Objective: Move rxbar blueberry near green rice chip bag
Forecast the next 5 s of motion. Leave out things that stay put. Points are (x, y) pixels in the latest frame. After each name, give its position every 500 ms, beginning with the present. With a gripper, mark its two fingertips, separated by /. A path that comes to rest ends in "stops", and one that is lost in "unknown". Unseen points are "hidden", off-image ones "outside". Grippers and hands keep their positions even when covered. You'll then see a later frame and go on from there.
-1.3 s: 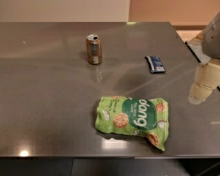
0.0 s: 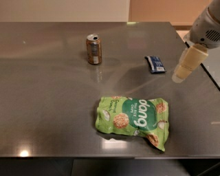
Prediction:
blue snack bar: (155, 65) (155, 65) (155, 65) (155, 65) (155, 65) (155, 65) (155, 65) (155, 65) (155, 64) (154, 64) (151, 67)
robot gripper: (176, 81)/(176, 71) (169, 72)/(170, 64) (163, 67)/(164, 59) (157, 67)/(159, 59) (151, 69)/(154, 62) (150, 71)/(153, 63) (149, 74)/(152, 65) (150, 71)/(152, 64) (152, 69)/(154, 63) (153, 68)/(154, 64) (152, 69)/(152, 65)

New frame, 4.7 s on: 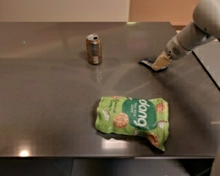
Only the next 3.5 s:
blue snack bar: (153, 65) (149, 68) (145, 71) (141, 75) (136, 78) (134, 83) (138, 89) (141, 93)
robot gripper: (154, 68)/(154, 64) (151, 70)/(151, 66) (149, 71)/(148, 68) (146, 73)/(145, 71) (142, 77)/(141, 74) (140, 82)/(139, 75) (142, 88)/(142, 72) (143, 91)/(144, 69)

